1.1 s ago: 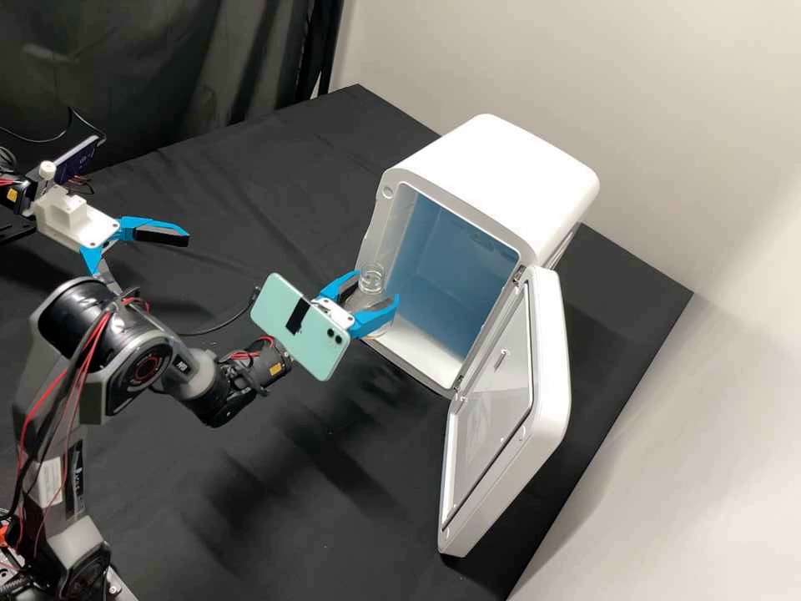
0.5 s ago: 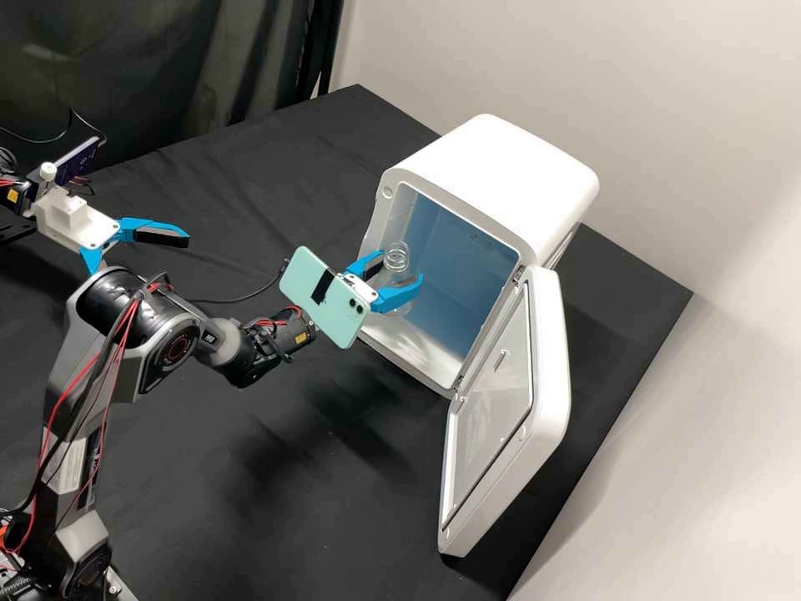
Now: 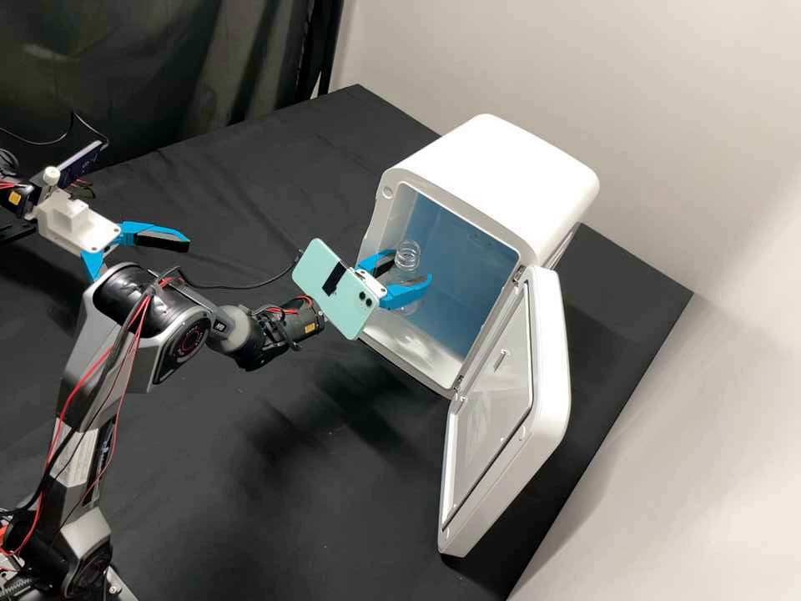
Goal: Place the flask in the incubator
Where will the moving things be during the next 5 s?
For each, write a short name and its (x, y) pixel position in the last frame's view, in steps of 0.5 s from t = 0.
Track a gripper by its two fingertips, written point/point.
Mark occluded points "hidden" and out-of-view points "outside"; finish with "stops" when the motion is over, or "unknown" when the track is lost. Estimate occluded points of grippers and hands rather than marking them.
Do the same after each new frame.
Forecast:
clear glass flask: (404, 280) (404, 283) (393, 296) (375, 315) (384, 330) (401, 328) (423, 309) (435, 300) (449, 285) stops
right gripper: (396, 252)/(432, 278) (395, 255)/(431, 280) (385, 267)/(420, 293) (366, 284)/(401, 310) (377, 299)/(411, 326) (393, 296)/(428, 325) (415, 278)/(449, 306) (425, 274)/(457, 299) (440, 260)/(472, 282) stops

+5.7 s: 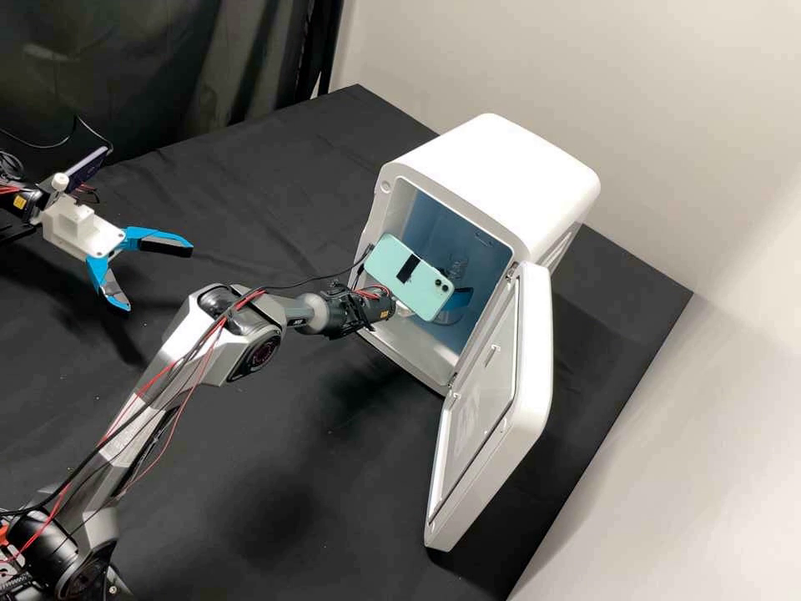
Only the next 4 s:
left gripper: (193, 250)/(129, 311) (193, 250)/(130, 311) (194, 250)/(130, 311) (194, 250)/(130, 311) (194, 249)/(130, 311) (194, 249)/(130, 311) (197, 235)/(137, 297) (199, 215)/(145, 278) (198, 215)/(143, 278)
right gripper: (442, 268)/(473, 290) (442, 269)/(472, 293) (439, 270)/(473, 299) (433, 267)/(476, 307) (428, 265)/(478, 313) (425, 264)/(478, 316) (421, 264)/(477, 320) (418, 266)/(473, 324) (416, 268)/(471, 324)

